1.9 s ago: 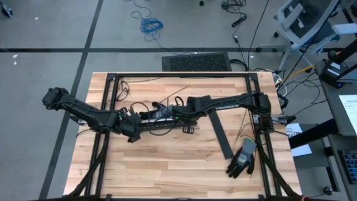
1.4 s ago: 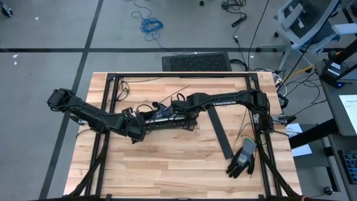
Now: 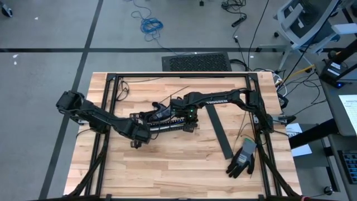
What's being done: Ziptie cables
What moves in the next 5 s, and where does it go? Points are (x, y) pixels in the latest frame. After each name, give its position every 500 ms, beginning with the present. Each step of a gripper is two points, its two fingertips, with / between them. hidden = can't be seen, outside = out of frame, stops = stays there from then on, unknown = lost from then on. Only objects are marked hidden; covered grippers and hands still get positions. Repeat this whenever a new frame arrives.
black slotted cable duct with wires: (166, 126) (166, 126) (166, 127) (166, 128) (166, 128) (166, 127) (166, 126) (166, 126) (166, 127) (166, 129) (167, 137)
robot's left gripper: (139, 128)/(139, 129) (138, 130)/(138, 131) (140, 129)/(140, 133) (141, 129)/(141, 135) (139, 128)/(139, 134) (140, 128)/(140, 134) (138, 130)/(138, 130) (139, 127)/(139, 127) (147, 114)/(147, 114) (145, 120)/(145, 120) (147, 132)/(147, 132)
robot's right gripper: (190, 122)/(190, 122) (190, 123)/(190, 123) (190, 124)/(190, 124) (191, 126)/(191, 122) (191, 126)/(192, 120) (192, 125)/(192, 118) (192, 121)/(192, 120) (193, 119)/(193, 119) (185, 104)/(185, 104) (190, 111)/(190, 111) (193, 126)/(193, 126)

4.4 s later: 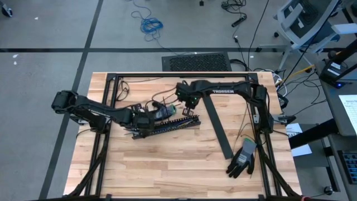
black slotted cable duct with wires: (166, 127) (167, 135) (168, 146) stops
robot's left gripper: (146, 119)/(146, 119) (147, 129)/(147, 129) (143, 135)/(143, 135) (144, 130)/(144, 130) (154, 98)/(154, 98) (153, 87)/(153, 87) stops
robot's right gripper: (189, 107)/(189, 107) (192, 124)/(192, 124) (193, 136)/(193, 136) (193, 119)/(193, 119) (210, 98)/(211, 97) (205, 102)/(213, 98) (202, 106)/(213, 104) (204, 106)/(214, 102) (204, 106)/(214, 103) (205, 113)/(215, 109) (206, 112)/(216, 109)

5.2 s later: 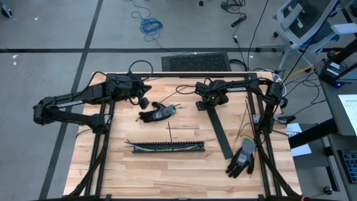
robot's right gripper: (206, 113)/(216, 109) (209, 112)/(214, 110) (209, 112)/(214, 110) (206, 111)/(212, 109) (208, 112)/(214, 110) (206, 107)/(208, 105) (206, 109)/(214, 104) (204, 113)/(214, 109) (206, 116)/(215, 113) (209, 116)/(214, 114) (206, 115)/(212, 112)

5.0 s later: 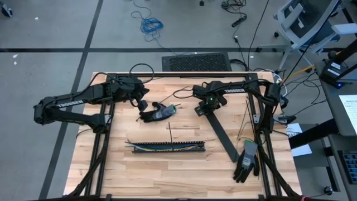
flat black duct cover: (218, 132) (214, 125) (216, 124) (221, 132) (220, 135) (221, 139) (220, 145) (219, 146) (219, 145) (219, 144) (218, 141)
robot's left gripper: (149, 90)/(149, 90) (149, 90)/(149, 90) (148, 91)/(148, 91) (145, 91)/(145, 91) (143, 96)/(143, 96) (144, 99)/(144, 99) (144, 98)/(144, 98) (144, 98)/(144, 98) (144, 98)/(144, 98) (144, 98)/(144, 98) (141, 122)/(141, 122)
robot's right gripper: (206, 115)/(212, 112) (202, 109)/(207, 107) (194, 106)/(199, 102) (200, 130)/(202, 123) (201, 142)/(201, 135) (200, 146)/(199, 139) (198, 149)/(198, 142) (197, 148)/(197, 141) (197, 149)/(196, 142) (200, 149)/(199, 142) (195, 147)/(194, 139)

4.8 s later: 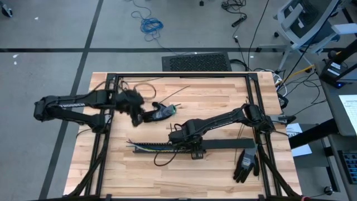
black slotted cable duct with wires: (170, 148) (170, 148) (170, 148) (170, 148) (170, 147) (170, 145) (170, 143) (170, 142) (171, 142) (171, 140) (171, 138)
flat black duct cover: (219, 144) (216, 137) (215, 124) (218, 124) (219, 122) (220, 120) (221, 120) (221, 120) (222, 119) (224, 116) (222, 122)
robot's left gripper: (144, 111)/(144, 111) (138, 136)/(138, 136) (151, 165)/(151, 165) (158, 156)/(158, 156) (164, 154)/(164, 154) (171, 155)/(171, 155) (175, 148)/(175, 148) (181, 145)/(181, 145) (184, 149)/(184, 149) (186, 148)/(186, 148) (177, 139)/(177, 139)
robot's right gripper: (198, 149)/(197, 141) (196, 140)/(196, 133) (197, 126)/(197, 118) (198, 126)/(199, 118) (199, 122)/(200, 114) (200, 121)/(201, 113) (201, 120)/(202, 112) (201, 120)/(202, 112) (202, 119)/(203, 111) (204, 109)/(207, 102) (206, 111)/(209, 104)

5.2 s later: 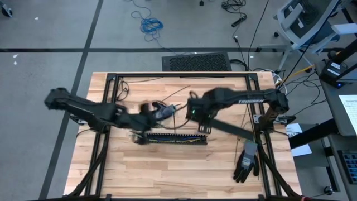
flat black duct cover: (221, 126) (218, 133) (215, 141) stops
robot's left gripper: (159, 125)/(159, 125) (138, 104)/(138, 104) (139, 105)/(139, 105) (139, 105)/(139, 105) (139, 105)/(139, 105) (139, 105)/(139, 105) (154, 123)/(154, 123) (164, 133)/(164, 133) (171, 137)/(171, 137) (180, 133)/(180, 133) (184, 139)/(184, 140)
robot's right gripper: (202, 123)/(204, 116) (200, 145)/(200, 137) (196, 142)/(196, 135) (193, 143)/(193, 135) stops

